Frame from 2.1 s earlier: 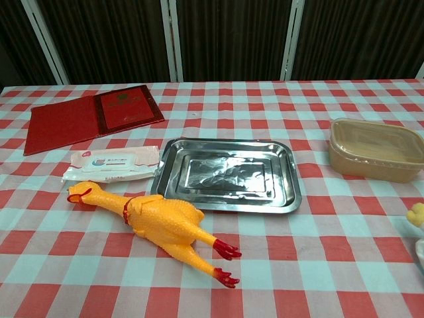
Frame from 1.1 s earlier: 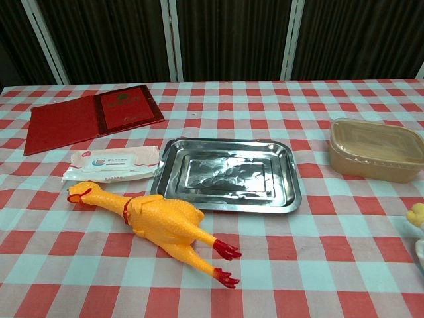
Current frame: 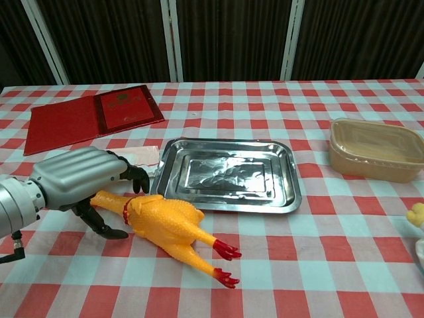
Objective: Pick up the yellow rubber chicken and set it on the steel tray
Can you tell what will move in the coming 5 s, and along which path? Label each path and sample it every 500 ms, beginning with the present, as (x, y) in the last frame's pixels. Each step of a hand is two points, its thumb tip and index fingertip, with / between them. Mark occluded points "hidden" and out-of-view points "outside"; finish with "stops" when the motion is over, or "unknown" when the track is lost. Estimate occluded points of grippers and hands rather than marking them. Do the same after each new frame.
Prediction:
yellow rubber chicken: (159, 225) (157, 227) (164, 223) (196, 182) (237, 129) (285, 80) (319, 99) (340, 115) (346, 126) (350, 131) (355, 136)
left robot hand: (127, 235)/(146, 191) (124, 237)/(134, 207) (129, 229)/(136, 201) (153, 190)/(159, 157) (188, 135)/(195, 95) (231, 80)/(239, 33) (267, 99)/(279, 55) (292, 116)/(300, 76) (300, 126)/(306, 90) (305, 132)/(309, 95) (310, 137)/(314, 100)
right robot hand: outside outside outside outside outside (423, 103)/(405, 12) (422, 127)/(377, 39) (390, 151)/(349, 71) (371, 162)/(337, 87) (363, 165)/(331, 91) (364, 164)/(334, 92)

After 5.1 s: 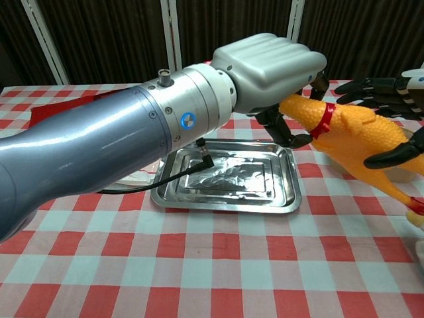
yellow rubber chicken: (356, 137) (356, 131) (357, 126) (358, 122) (361, 118) (357, 122) (349, 124) (347, 127) (340, 126) (321, 123) (284, 127)
left robot hand: (311, 138)/(315, 101) (317, 134)/(319, 99) (319, 130)/(321, 96) (319, 125)/(318, 93) (320, 124)/(316, 93) (315, 133)/(308, 103) (309, 142)/(300, 113) (307, 144)/(298, 117) (301, 141)/(291, 113) (282, 138)/(273, 110) (251, 141)/(243, 116)
right robot hand: (364, 164)/(335, 91) (361, 152)/(349, 101) (360, 146)/(356, 99) (364, 150)/(351, 95) (369, 154)/(340, 91) (368, 142)/(351, 92) (363, 133)/(357, 92) (366, 140)/(359, 97) (380, 159)/(351, 93) (409, 157)/(377, 77) outside

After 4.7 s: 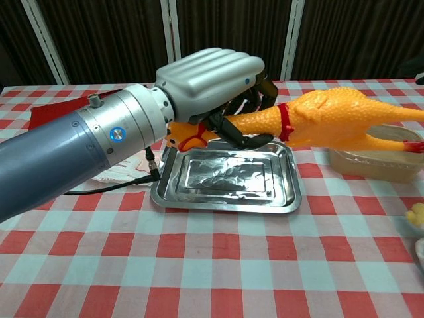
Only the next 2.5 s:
yellow rubber chicken: (311, 122) (266, 131) (244, 142) (247, 153) (243, 159) (246, 166)
left robot hand: (272, 137)/(264, 109) (236, 143)/(229, 121) (220, 153)/(212, 134) (227, 171)/(231, 134) (206, 161)/(224, 92) (176, 129)/(188, 52)

